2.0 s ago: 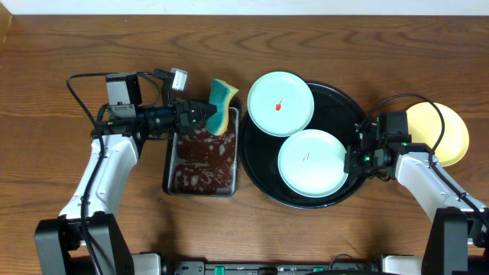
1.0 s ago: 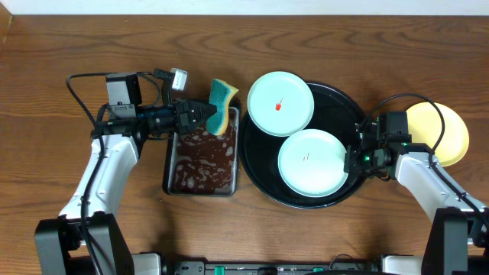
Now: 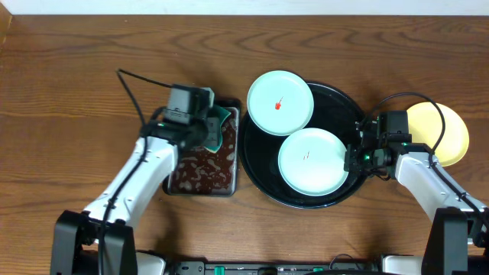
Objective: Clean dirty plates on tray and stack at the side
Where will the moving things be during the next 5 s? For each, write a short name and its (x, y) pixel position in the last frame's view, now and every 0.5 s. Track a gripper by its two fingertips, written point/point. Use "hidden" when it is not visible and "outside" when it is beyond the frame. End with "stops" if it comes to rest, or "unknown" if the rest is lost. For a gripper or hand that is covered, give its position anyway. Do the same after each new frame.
green and yellow sponge: (215, 128) (212, 136) (244, 143) (281, 150) (308, 151) (307, 142) (304, 151) (278, 140) (219, 136) (214, 140) (216, 142)
robot's left gripper: (218, 122)/(220, 122) (213, 125)/(215, 125) (277, 117)/(278, 118) (326, 154)/(327, 155) (305, 154)/(307, 155) (315, 142)/(317, 143) (305, 156)/(307, 157) (281, 133)/(283, 134) (215, 122)/(217, 122) (214, 134)/(229, 133) (219, 135)/(226, 134)
robot's right gripper: (347, 160)/(347, 160) (347, 160)/(347, 160) (346, 162)/(346, 162) (345, 163)/(345, 163) (344, 163)/(344, 163) (344, 163)/(344, 163) (344, 163)/(344, 163) (339, 157)/(350, 159) (337, 160)/(343, 161) (340, 161)/(340, 161) (344, 161)/(344, 161)

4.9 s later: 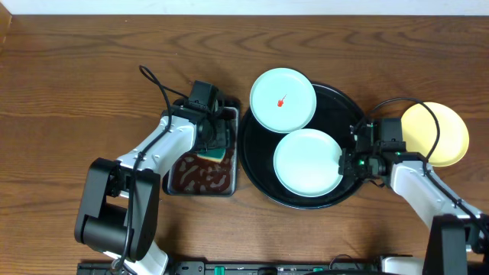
mint plate with faint marks: (308, 163) (327, 147) (330, 132) (334, 117) (340, 108) (342, 104) stops
robot's left gripper: (212, 135)/(233, 134) (222, 135)/(224, 135) (210, 137)/(233, 137) (212, 149)/(227, 148) (218, 149)/(222, 149) (212, 125)/(234, 124) (215, 128)/(234, 128) (219, 129)/(227, 129) (215, 131)/(230, 131) (223, 138)/(228, 138) (224, 138)/(226, 138)
robot's right gripper: (341, 162)/(341, 162) (362, 147)/(362, 147) (377, 126)/(377, 126) (368, 108)/(368, 108) (374, 100)/(374, 100) stops

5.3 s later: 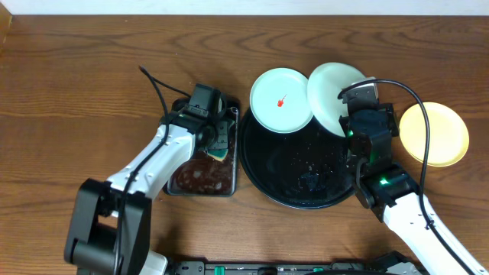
green and yellow sponge: (219, 141) (219, 139) (219, 139) (219, 139) (219, 139) (219, 139) (219, 139) (219, 139) (219, 139) (215, 131) (209, 118)
mint plate with faint marks: (339, 100) (345, 94) (387, 104) (436, 122) (434, 131) stops
mint plate with red stain: (283, 101) (283, 101) (283, 101) (283, 101) (283, 101) (283, 101) (285, 104) (290, 112) (295, 120) (298, 129) (300, 139)
robot's left gripper: (224, 133)/(226, 133) (224, 132)/(226, 132) (224, 132)/(225, 132) (224, 132)/(226, 132) (224, 133)/(225, 133) (224, 132)/(226, 132) (224, 132)/(226, 132) (224, 132)/(226, 132) (224, 132)/(226, 132) (218, 127)/(219, 127) (211, 113)/(212, 113)
robot's right gripper: (374, 95)/(374, 95) (378, 88)/(378, 88) (421, 118)/(421, 118) (456, 149)/(456, 149) (452, 137)/(456, 145) (387, 101)/(395, 104) (327, 100)/(338, 100) (311, 104)/(316, 104) (323, 113)/(323, 113) (329, 134)/(329, 134) (332, 136)/(332, 136)

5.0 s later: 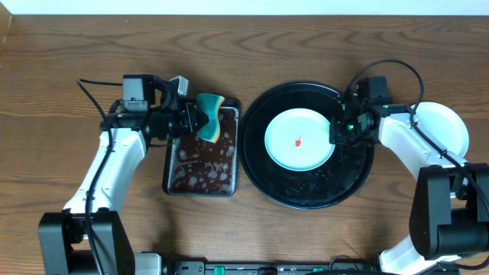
green and yellow sponge: (209, 118) (220, 125) (220, 126) (219, 126) (219, 127) (246, 128) (274, 130) (296, 135) (299, 144) (300, 135) (289, 135)
robot's left gripper: (211, 113)/(212, 113) (217, 119)/(218, 120) (208, 116)/(209, 116) (209, 116)/(210, 116) (217, 122)/(218, 122) (234, 125)/(235, 126) (278, 102)/(280, 103) (309, 140)/(311, 140) (292, 137)/(294, 138) (307, 130)/(308, 130) (295, 139)/(296, 139)

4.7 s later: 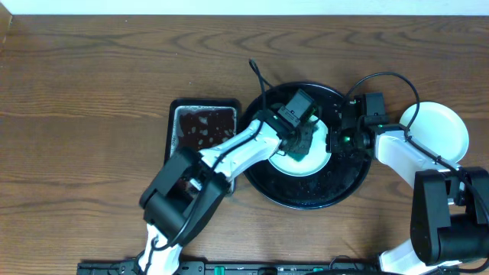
green and yellow sponge: (303, 141) (281, 131) (244, 127) (211, 131) (211, 138) stops
mint plate with red stain: (298, 144) (297, 144) (297, 144) (301, 136) (313, 117) (308, 104) (302, 95) (328, 99) (375, 102) (412, 105) (355, 93)
robot's left gripper: (307, 139)/(309, 140) (286, 133)/(288, 133) (238, 109)/(239, 109) (216, 127)/(217, 127) (217, 134)/(218, 134) stops
robot's right gripper: (328, 142)/(328, 142) (326, 142)/(328, 142) (326, 141)/(326, 141) (332, 131)/(332, 131) (354, 105)/(354, 105) (333, 94)/(333, 94) (329, 82)/(329, 82) (356, 92)/(356, 92) (410, 116)/(410, 116) (442, 127)/(442, 127) (390, 90)/(390, 90)

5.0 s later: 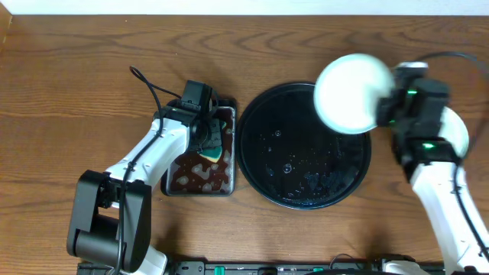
mint plate with red stain: (355, 93) (327, 75) (327, 74) (374, 98) (401, 112) (420, 121) (434, 131) stops
robot's left gripper: (217, 134)/(219, 134) (217, 134)/(219, 134) (217, 134)/(219, 134) (217, 134)/(219, 134) (217, 134)/(219, 134) (217, 134)/(219, 134) (216, 134)/(219, 134) (207, 137)/(224, 136) (170, 141)/(197, 133) (161, 154)/(192, 150) (150, 159)/(183, 155)
robot's right gripper: (390, 90)/(390, 90) (355, 66)/(355, 66) (355, 69)/(355, 69) (412, 110)/(412, 110) (438, 144)/(438, 144) (445, 150)/(445, 150) (448, 148)/(450, 161) (384, 113)/(406, 130) (335, 127)/(369, 126) (349, 132)/(388, 130) (362, 151)/(405, 151)

